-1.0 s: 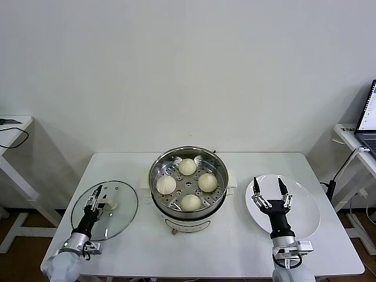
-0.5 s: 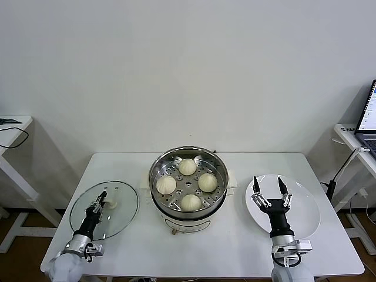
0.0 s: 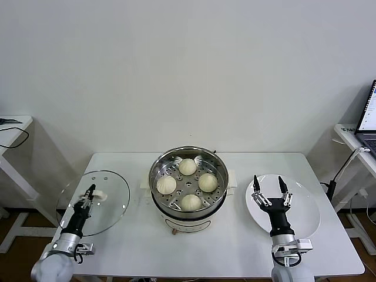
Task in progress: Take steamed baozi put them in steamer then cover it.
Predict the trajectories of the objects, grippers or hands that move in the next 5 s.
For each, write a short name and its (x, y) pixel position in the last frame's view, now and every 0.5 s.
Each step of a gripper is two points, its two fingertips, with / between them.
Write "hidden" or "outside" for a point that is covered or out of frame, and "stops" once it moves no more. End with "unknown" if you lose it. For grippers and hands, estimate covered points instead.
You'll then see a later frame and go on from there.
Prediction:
glass lid with white handle: (93, 203) (110, 192) (127, 181) (148, 175) (174, 176) (185, 176) (188, 176) stops
robot's left gripper: (96, 185)/(97, 187) (83, 167)/(85, 169) (111, 153)/(112, 155) (148, 151)/(149, 153) (175, 152)/(175, 155) (186, 152)/(187, 155) (188, 152)/(189, 154) (190, 154)/(190, 156) stops

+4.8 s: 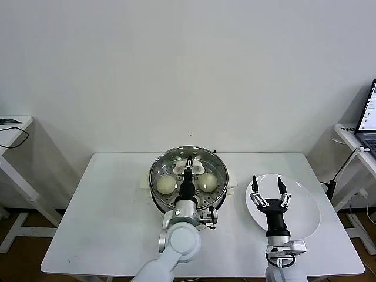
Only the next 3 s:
robot's left gripper: (191, 156)/(191, 158) (190, 156)/(190, 158) (188, 155)/(188, 167) (166, 152)/(174, 169) (111, 161)/(138, 173) (95, 177)/(125, 184) (92, 184)/(122, 189)

